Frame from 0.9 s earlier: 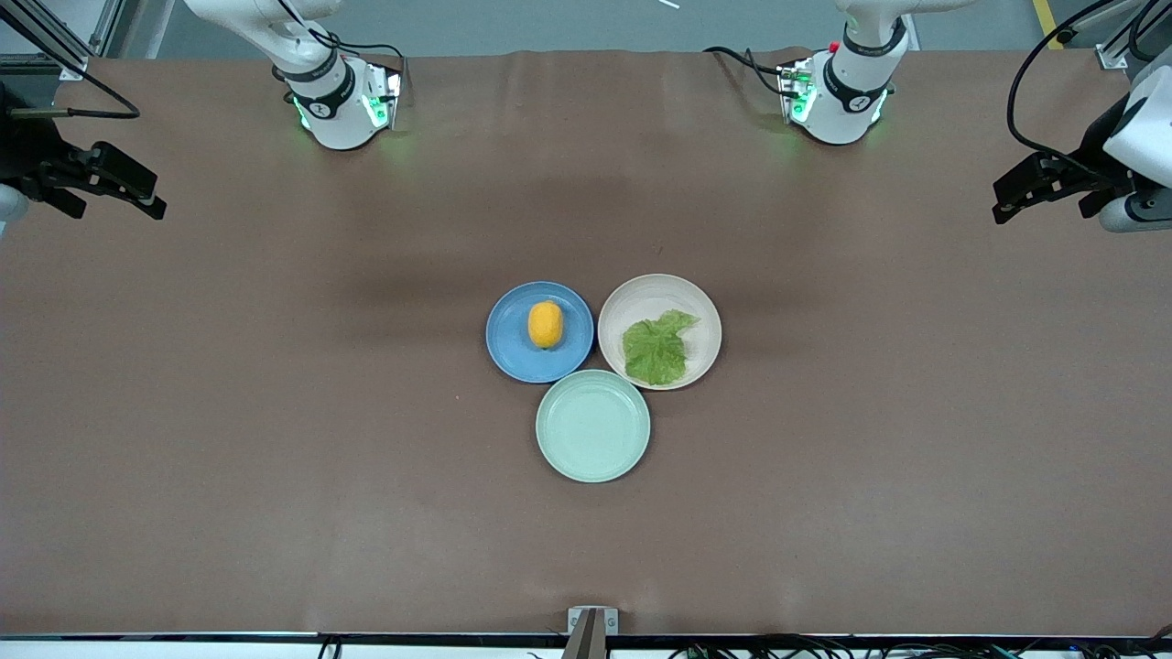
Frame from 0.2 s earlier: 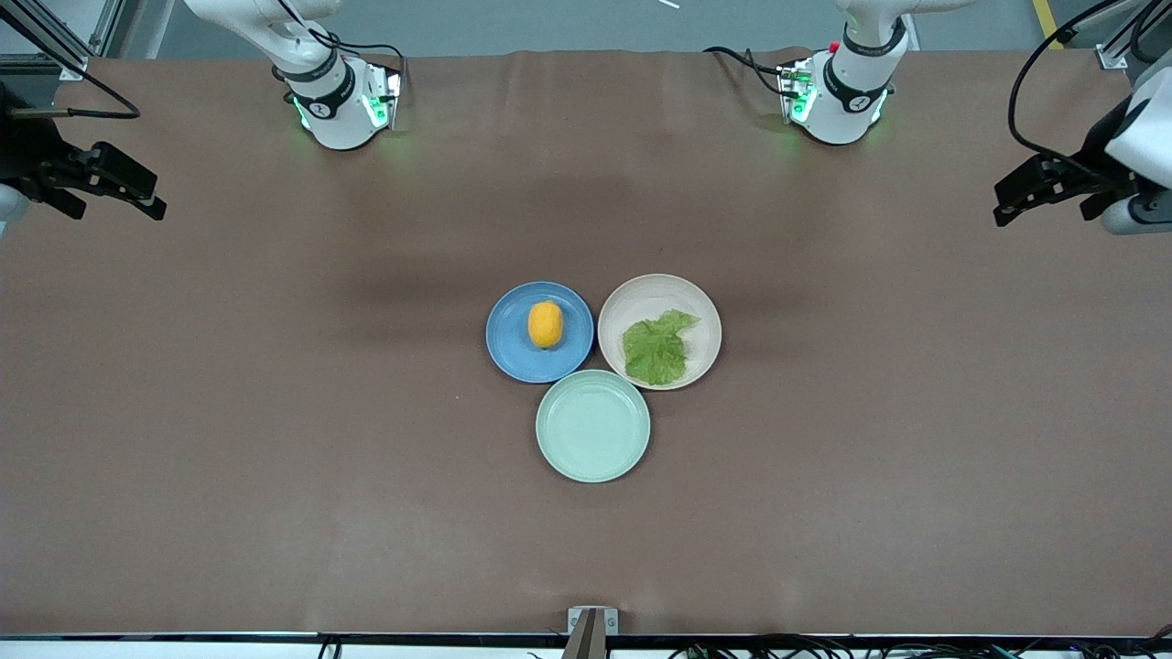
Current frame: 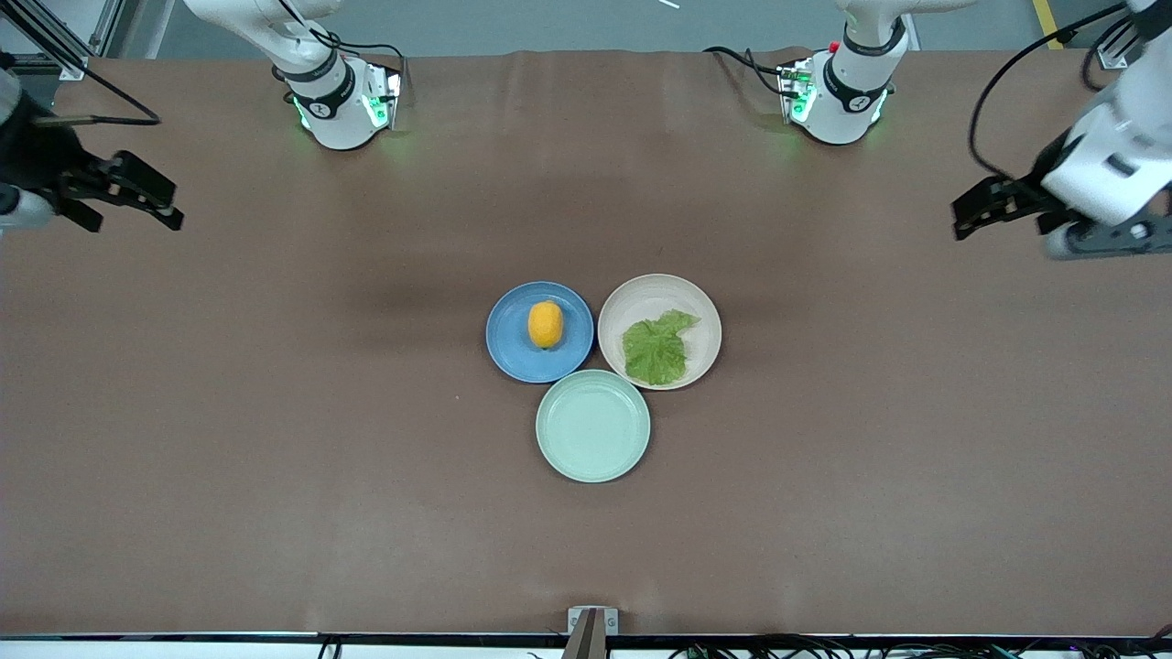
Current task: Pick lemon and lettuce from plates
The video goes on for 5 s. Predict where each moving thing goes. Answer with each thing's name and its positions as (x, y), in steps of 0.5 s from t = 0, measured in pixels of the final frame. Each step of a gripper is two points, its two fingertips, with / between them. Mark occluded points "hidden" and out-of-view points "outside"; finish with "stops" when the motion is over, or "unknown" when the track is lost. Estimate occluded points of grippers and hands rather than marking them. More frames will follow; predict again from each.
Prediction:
yellow lemon: (546, 324) (546, 324) (546, 324) (546, 324) (546, 324) (546, 324) (546, 324) (546, 324) (507, 315) (296, 342) (210, 357)
green lettuce leaf: (657, 348) (657, 348) (657, 348) (657, 348) (657, 348) (657, 348) (657, 349) (661, 351) (705, 350) (816, 366) (847, 381)
robot's left gripper: (957, 235)/(1032, 229) (833, 301)/(895, 285) (767, 340)/(812, 311) (706, 357)/(732, 321) (676, 357)/(691, 323) (663, 351)/(674, 320) (665, 354)/(674, 328) (670, 349)/(671, 344) (720, 347)/(721, 343) (834, 367)/(836, 362) (866, 382)/(868, 379)
robot's right gripper: (105, 226)/(180, 224) (283, 272)/(352, 268) (422, 280)/(484, 275) (511, 293)/(565, 288) (521, 315)/(571, 313) (521, 320)/(568, 317) (529, 319)/(576, 316) (537, 320)/(568, 318) (491, 305)/(526, 303) (282, 328)/(322, 326) (192, 344)/(227, 342)

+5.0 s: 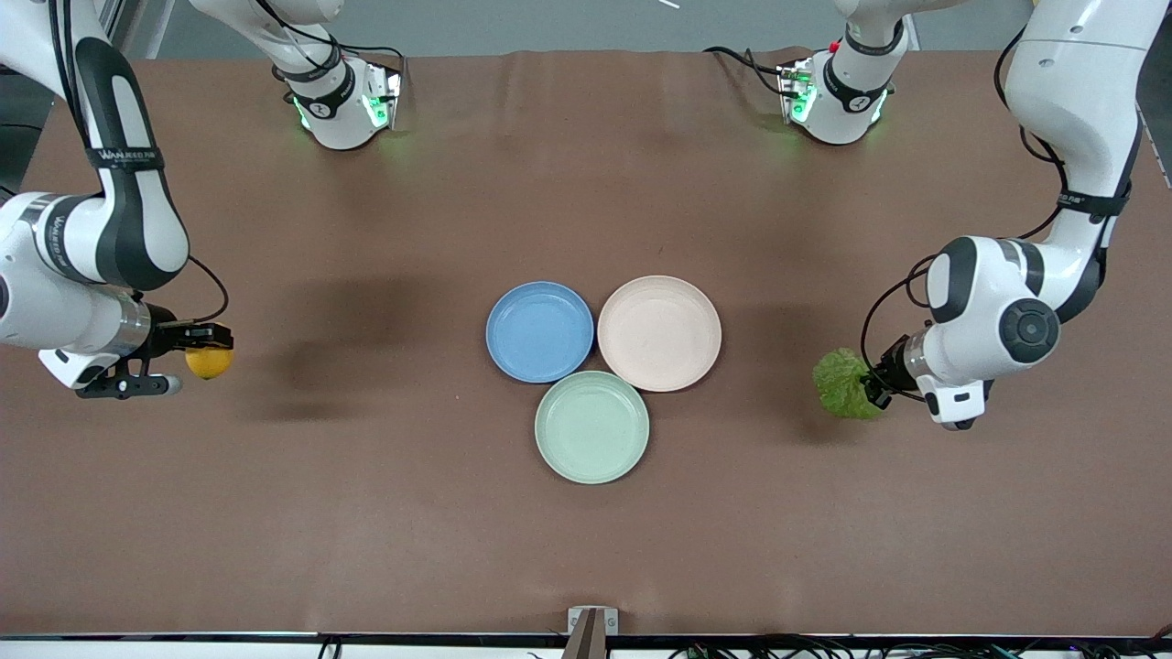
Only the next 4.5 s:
robot's left gripper: (866, 382)/(868, 379) (869, 386)/(875, 377) (862, 403)/(885, 367) (877, 399)/(912, 364) (940, 365)/(999, 341) (987, 344)/(1054, 322) (1027, 299)/(1101, 272) (1019, 273)/(1091, 251) (1010, 239)/(1086, 226) (985, 219)/(1060, 207)
robot's right gripper: (192, 344)/(227, 343) (197, 352)/(228, 350) (205, 361)/(236, 360) (153, 344)/(205, 340) (136, 269)/(200, 263) (101, 245)/(174, 241) (55, 246)/(135, 243) (61, 263)/(141, 260) stops

